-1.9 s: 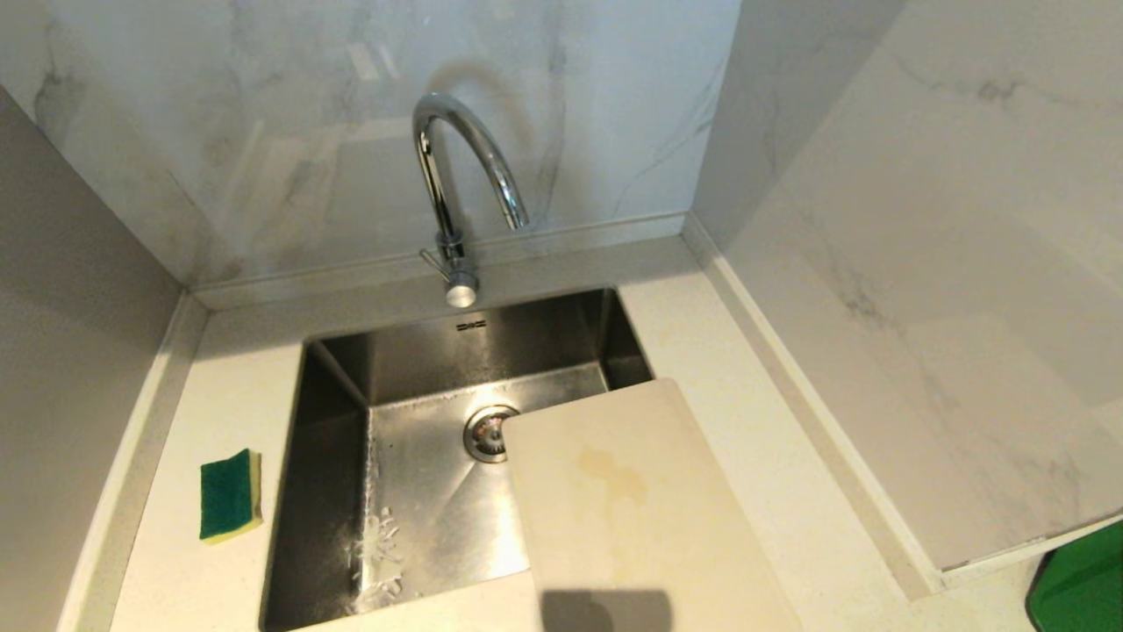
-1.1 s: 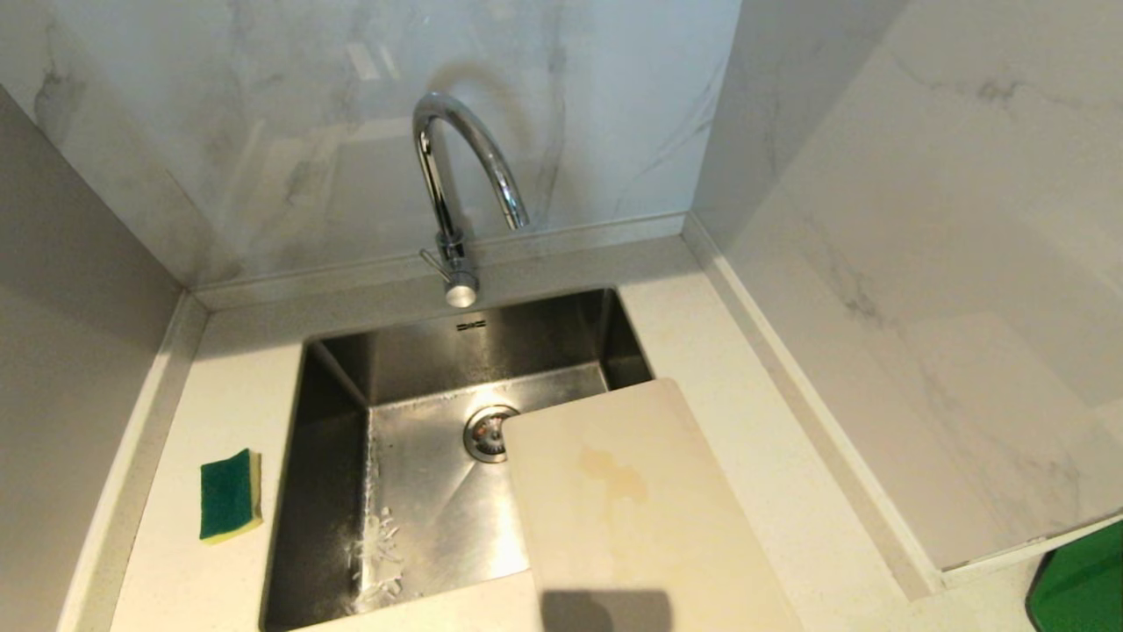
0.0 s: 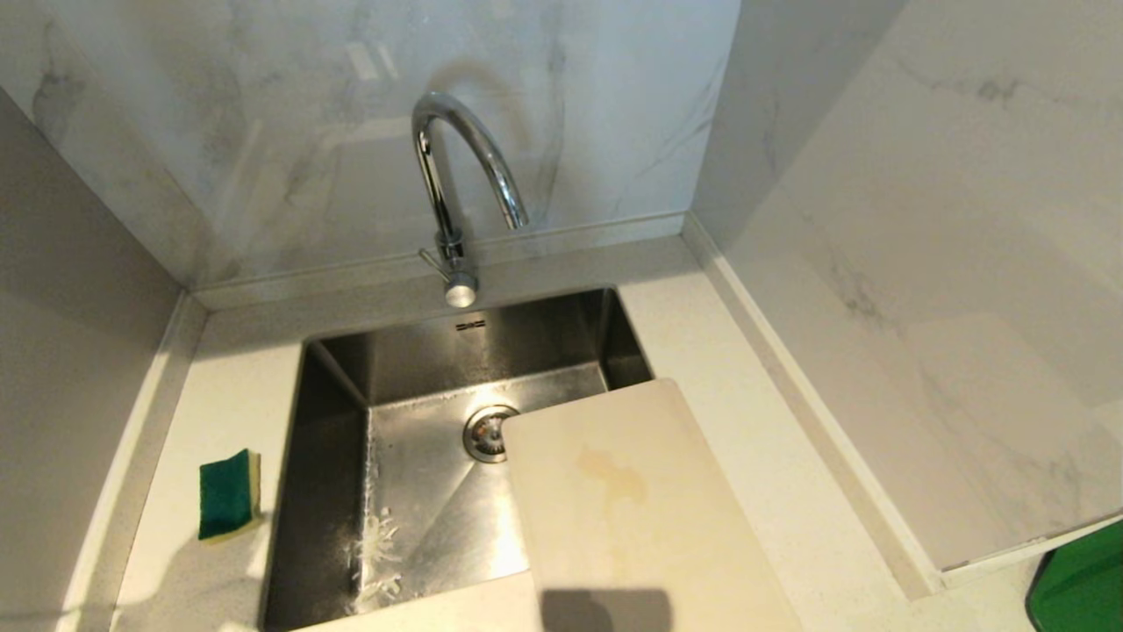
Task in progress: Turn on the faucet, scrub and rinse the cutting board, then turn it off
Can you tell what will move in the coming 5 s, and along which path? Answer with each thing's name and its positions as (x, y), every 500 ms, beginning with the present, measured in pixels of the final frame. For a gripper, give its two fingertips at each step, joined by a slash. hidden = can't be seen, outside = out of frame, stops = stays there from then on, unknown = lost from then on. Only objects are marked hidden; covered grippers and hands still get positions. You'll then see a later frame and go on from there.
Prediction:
robot's left gripper: outside (179, 271)/(180, 271) (307, 222)/(309, 222) (376, 219)/(378, 218) (396, 226)/(397, 226) (395, 222)/(397, 222) (398, 237)/(399, 237) (410, 253)/(411, 252) (415, 245)/(415, 245) (424, 249)/(425, 249) (436, 265)/(437, 264)

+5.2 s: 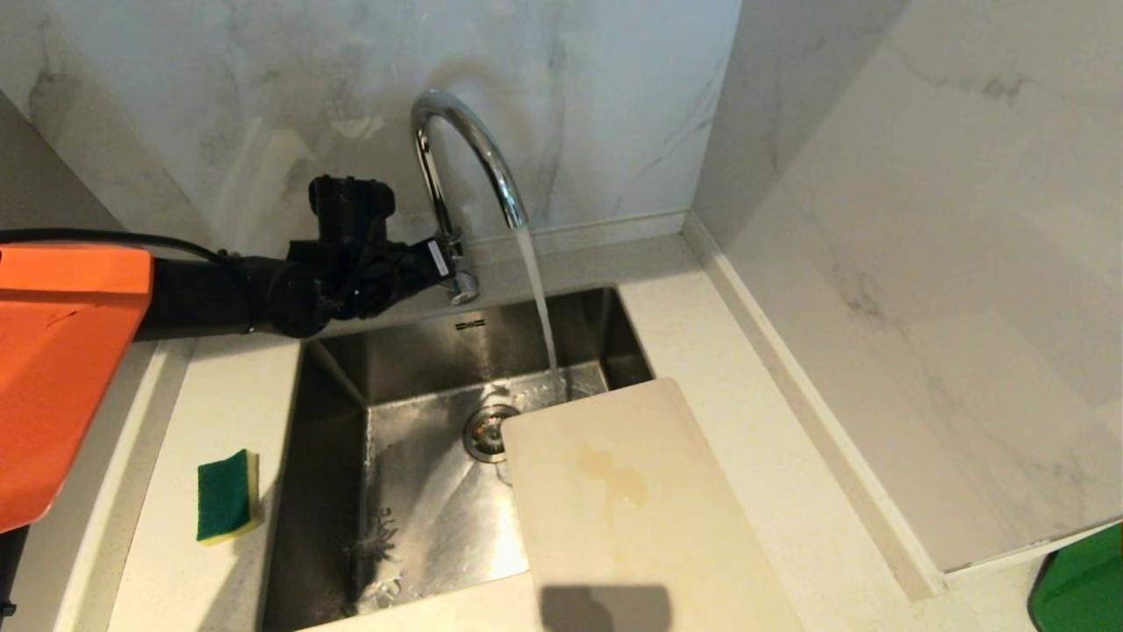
robot's left gripper: (435, 275)/(437, 275) (416, 246)/(417, 246) (329, 172)/(331, 171) (243, 310)/(245, 310) (191, 451)/(193, 451) (103, 531)/(105, 531) (117, 531)/(167, 521) (155, 512)/(229, 485) (174, 523)/(255, 492) (181, 531)/(265, 499) (199, 532)/(247, 514)

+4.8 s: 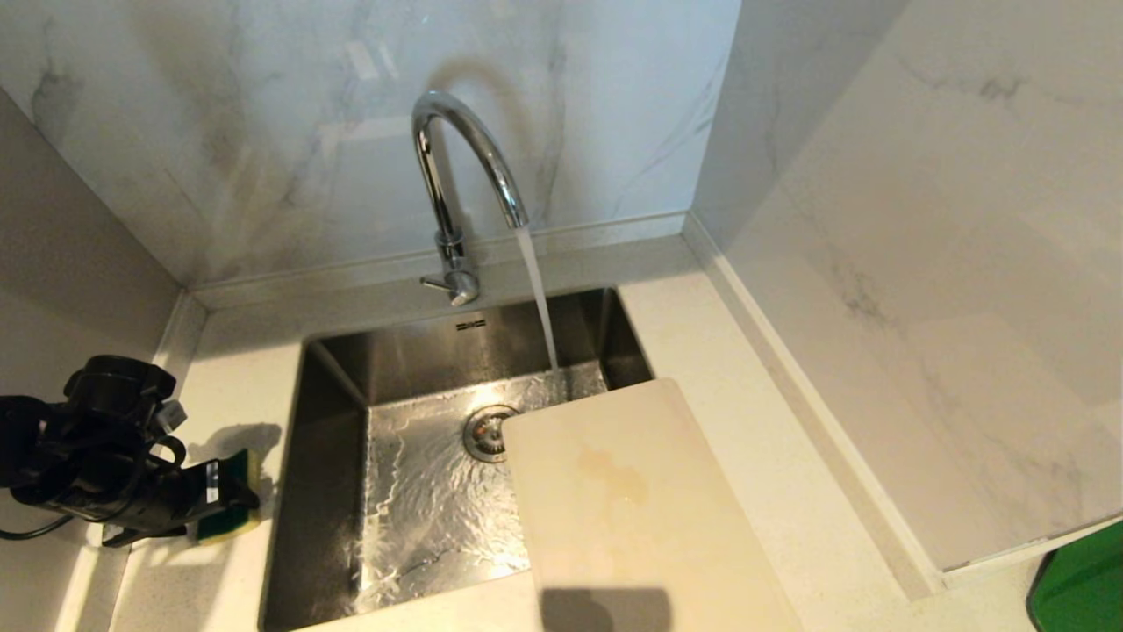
green and yellow sponge: (230, 495) (222, 493) (209, 467) (133, 426) (18, 394) hidden hidden hidden hidden hidden hidden
robot's left gripper: (189, 535)/(258, 509) (220, 523)/(223, 522) (208, 496)/(210, 496) (144, 450)/(147, 450) (1, 478)/(3, 477) outside outside outside outside outside outside

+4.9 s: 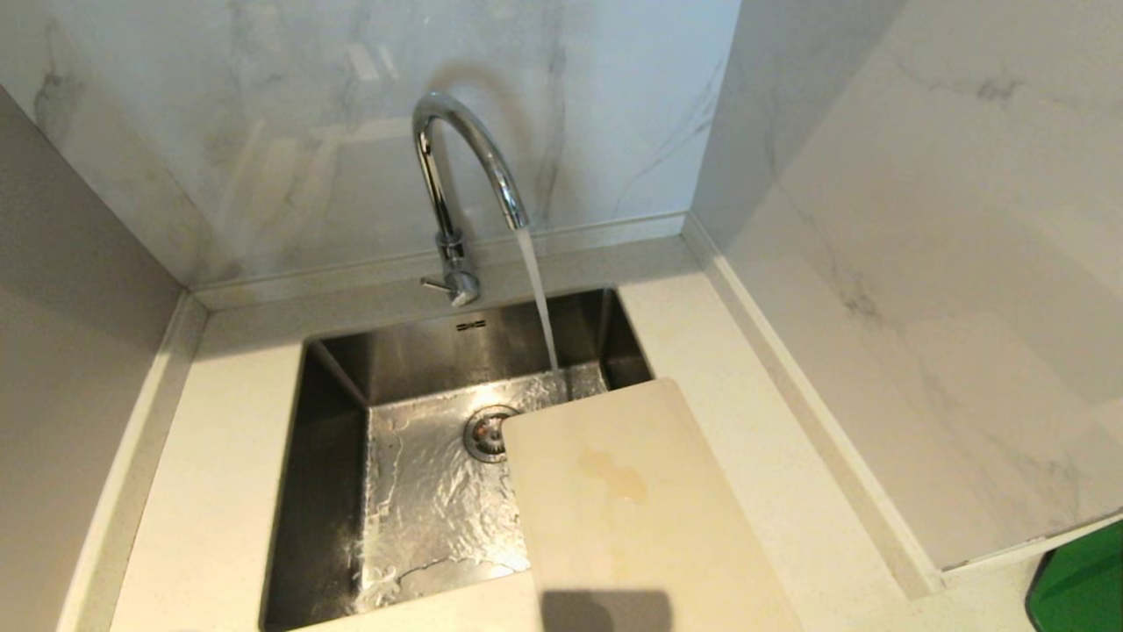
chrome faucet lever: (439, 286) (439, 286) (439, 286) (441, 280) (450, 249) (459, 220) (467, 195) stops
beige cutting board: (642, 541) (642, 541) (642, 541) (642, 532) (642, 488) (642, 444) (639, 400) stops
robot's right gripper: outside outside outside outside outside outside outside outside outside (806, 623)/(809, 626) (751, 572)/(794, 616)

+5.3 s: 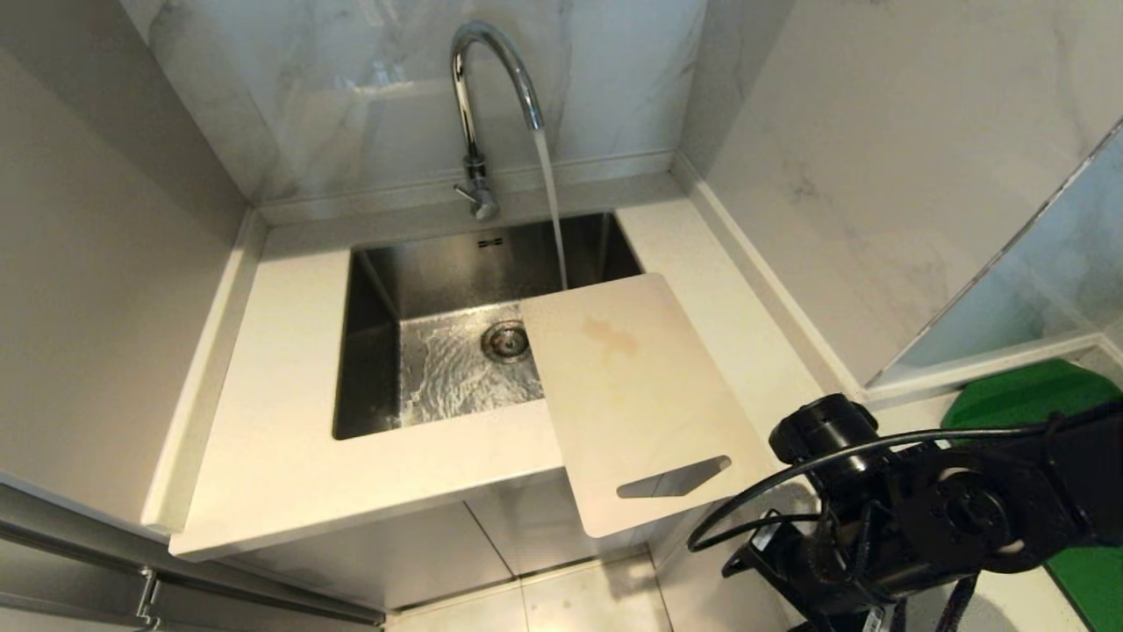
beige cutting board: (639, 400) (639, 400) (639, 400) (639, 400) (639, 401) (644, 410) (649, 421) (652, 428) (643, 430) (650, 419) (674, 382)
robot's right gripper: (729, 571)/(789, 630) (692, 538)/(761, 604) (674, 508)/(739, 578) (674, 490)/(737, 561) (682, 493)/(744, 564) (690, 508)/(755, 576) (691, 522)/(746, 575) (710, 516)/(725, 531) (721, 484)/(735, 498) (729, 444)/(742, 457) (741, 397)/(752, 405)

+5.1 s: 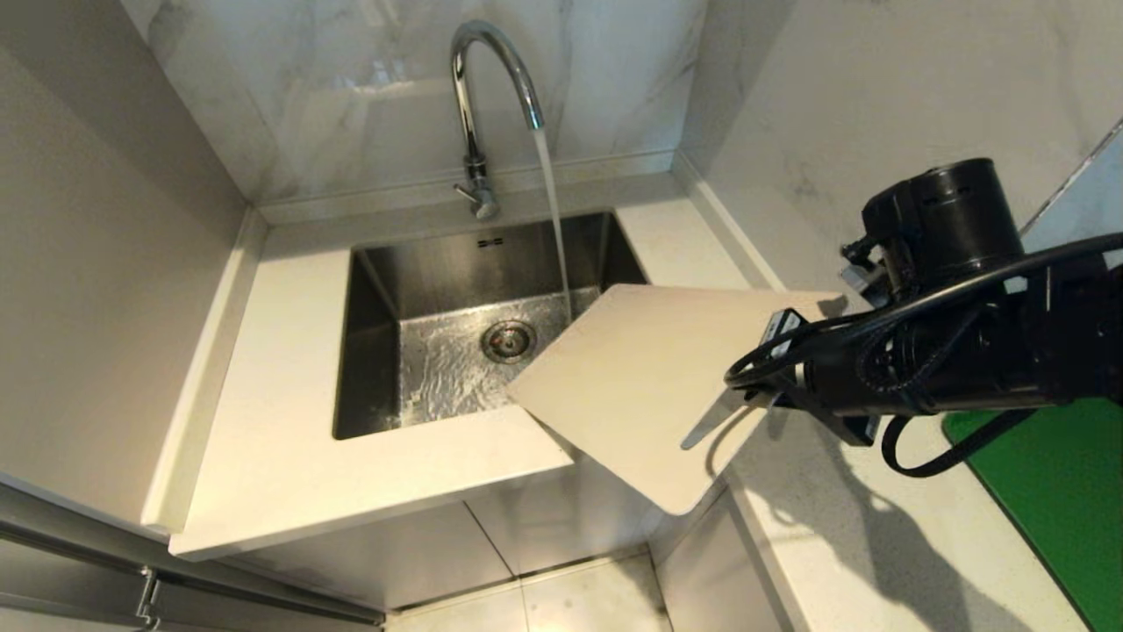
chrome faucet lever: (467, 195) (467, 195) (467, 195) (467, 195) (467, 195) (467, 195) (467, 195) (464, 206) (454, 240) (449, 259) (444, 276)
beige cutting board: (677, 377) (681, 297) (721, 253) (763, 212) (764, 217) (754, 235) (755, 237) (759, 231) (761, 223) (756, 220) (751, 218)
robot's right gripper: (740, 385)/(750, 393) (752, 278)/(761, 283) (786, 173)/(796, 175) (812, 145)/(820, 147) (805, 135)/(812, 140) (814, 125)/(820, 131) (818, 122)/(824, 127) (821, 113)/(827, 119) (820, 109)/(826, 114) (819, 110)/(825, 116) (803, 104)/(809, 110)

